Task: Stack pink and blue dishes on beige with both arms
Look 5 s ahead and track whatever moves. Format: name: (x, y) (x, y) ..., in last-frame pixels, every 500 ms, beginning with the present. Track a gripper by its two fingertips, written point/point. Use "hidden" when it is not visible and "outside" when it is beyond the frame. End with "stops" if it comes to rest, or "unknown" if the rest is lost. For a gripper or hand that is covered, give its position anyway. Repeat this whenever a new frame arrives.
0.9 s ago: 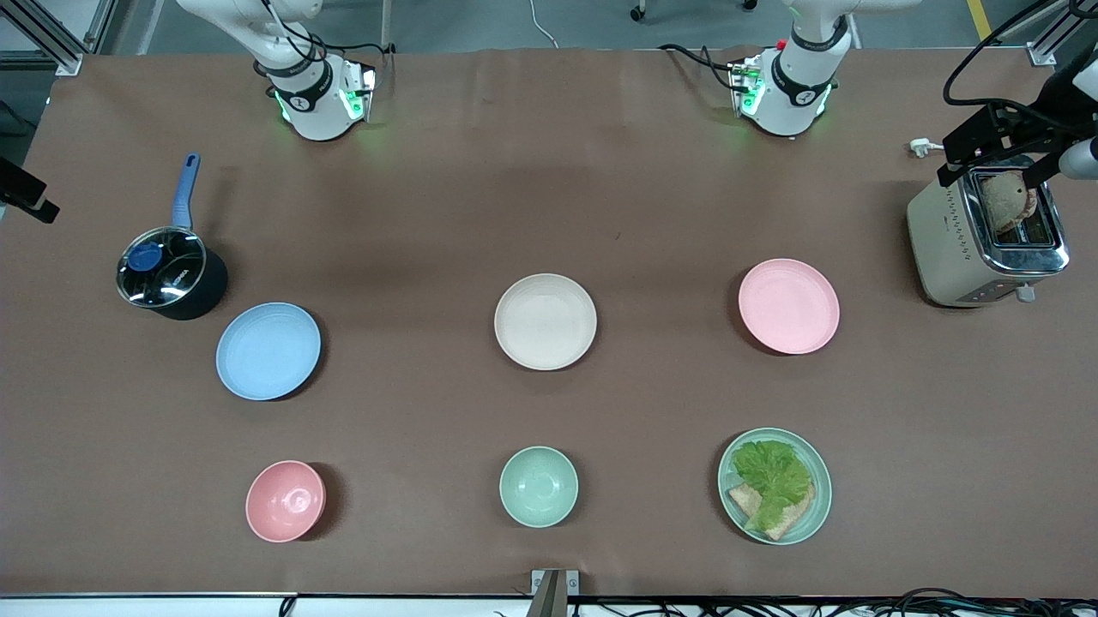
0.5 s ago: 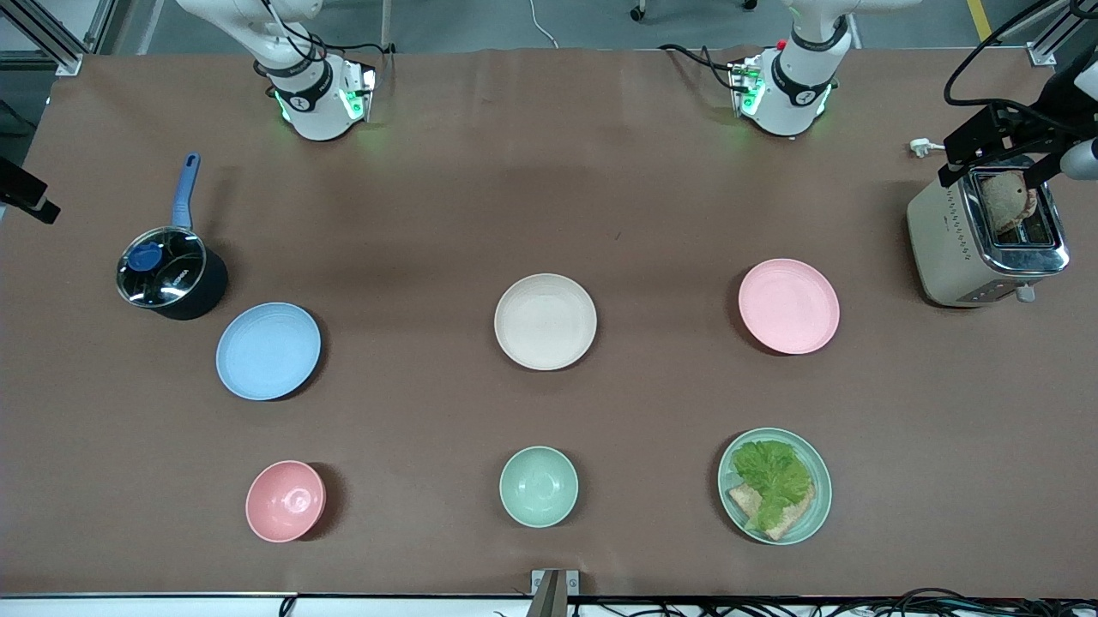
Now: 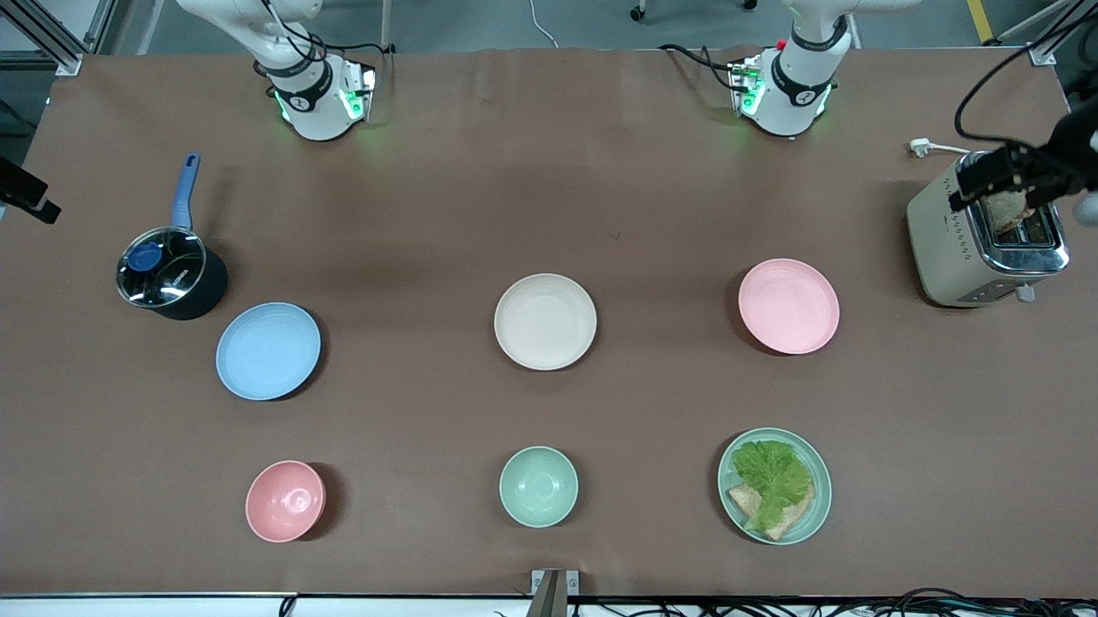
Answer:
pink plate: (789, 307) (789, 307) (789, 307) (789, 307) (784, 307) (756, 307) (639, 297) (570, 310) (546, 320) stops
blue plate: (268, 351) (268, 351) (268, 351) (268, 351) (268, 351) (266, 352) (255, 355) (229, 355) (339, 368) (460, 343) (521, 324)
robot's left gripper: (954, 205)/(1025, 203) (935, 270)/(988, 271) (867, 288)/(907, 295) (833, 306)/(867, 312) (814, 308)/(826, 311) (809, 313)/(811, 313) (685, 298)/(687, 299) (611, 303)/(613, 303) (586, 310)/(595, 309) (633, 310)/(677, 307) (796, 306)/(858, 305)
robot's right gripper: outside/(54, 217) (13, 248)/(82, 257) (102, 358)/(153, 358) (181, 368)/(218, 364) (201, 352)/(234, 348) (223, 351)/(235, 349) (212, 355)/(213, 355) (172, 351)/(173, 351) (286, 354)/(288, 354) (409, 325)/(411, 326) (472, 310)/(474, 310)

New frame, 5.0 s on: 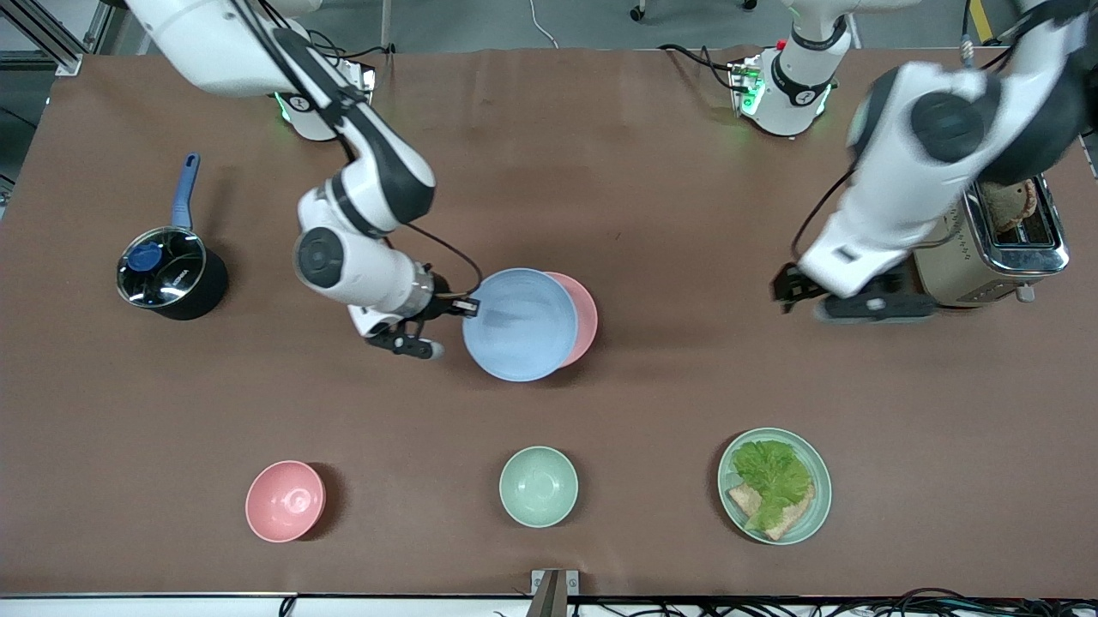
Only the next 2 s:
blue plate: (520, 324) (531, 321) (542, 319) stops
robot's left gripper: (784, 309)/(846, 308) (927, 224)/(1002, 229) (975, 191)/(1058, 194) (976, 198)/(1053, 199) (970, 200)/(1046, 200)
robot's right gripper: (468, 310)/(469, 311) (494, 299)/(496, 299) (494, 301)/(498, 302) (408, 299)/(446, 305) (135, 246)/(193, 273)

